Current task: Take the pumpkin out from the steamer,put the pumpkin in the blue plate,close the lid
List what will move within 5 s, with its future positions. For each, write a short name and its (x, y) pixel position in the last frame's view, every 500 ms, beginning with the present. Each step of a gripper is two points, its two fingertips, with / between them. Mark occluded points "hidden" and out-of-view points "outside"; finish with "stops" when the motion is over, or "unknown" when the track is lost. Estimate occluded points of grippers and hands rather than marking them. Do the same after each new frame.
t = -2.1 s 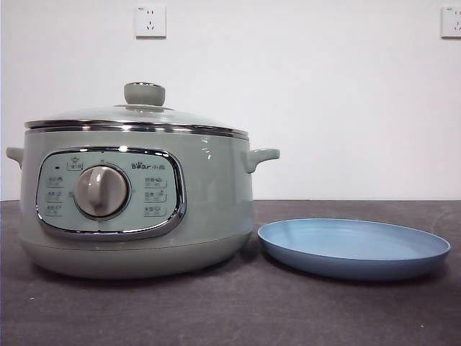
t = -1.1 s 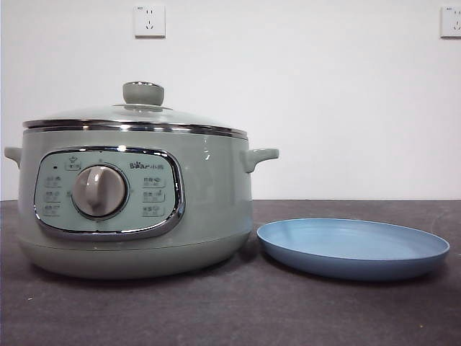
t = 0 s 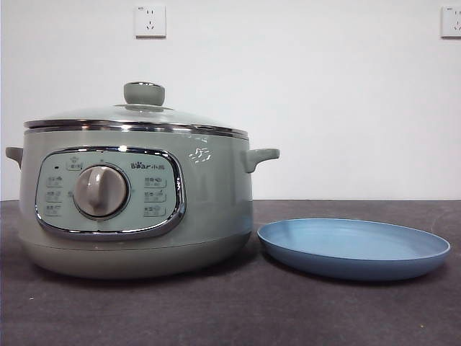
glass lid with knob: (137, 115) (137, 115) (137, 115) (137, 115) (137, 115) (137, 115) (137, 115) (131, 101) (94, 36) (55, 1) hidden
left gripper: outside outside outside (81, 9)/(117, 0) (133, 84)/(174, 68) (129, 101)/(173, 95) (128, 105)/(164, 104) (122, 88)/(157, 87) (99, 33)/(134, 30) outside outside
right gripper: outside outside outside outside outside outside outside outside outside (293, 0)/(340, 54) (185, 44)/(246, 86)

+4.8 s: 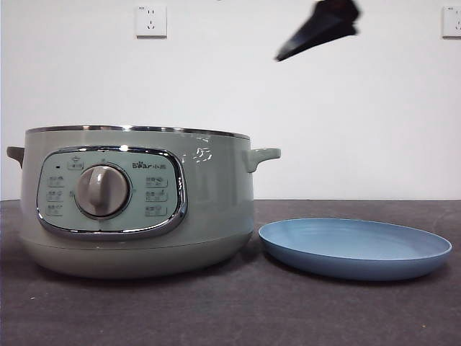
orange toy pumpkin: hidden hidden hidden (192, 62) (333, 12) (422, 92) (365, 188) (357, 215) (350, 228) stops
right gripper: (220, 0)/(277, 59) (143, 98)/(208, 119) (118, 165)/(181, 168) (148, 96)/(208, 101) (301, 0)/(362, 0) (386, 97)/(448, 83) (332, 182)/(393, 179) (325, 209)/(385, 205) (315, 221)/(379, 217) (313, 195)/(384, 199) (326, 58)/(395, 80)

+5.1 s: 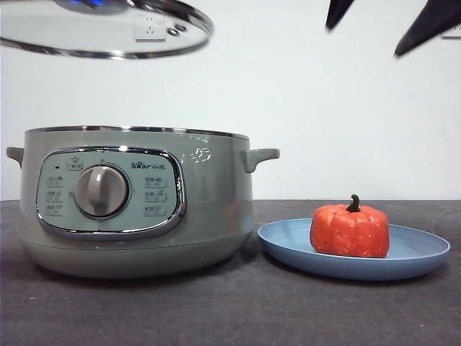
glass lid with knob: (99, 20) (131, 103) (136, 113) (137, 116) stops
left gripper: outside (123, 85)/(159, 85) (128, 102)/(164, 102) (128, 104)/(164, 104) (128, 105)/(163, 104) (107, 104)/(148, 98) (76, 24)/(105, 12) outside (0, 38)/(8, 26) (0, 48)/(9, 36) outside
right gripper: (328, 30)/(397, 56) outside outside outside outside outside outside outside (403, 0)/(441, 9) stops

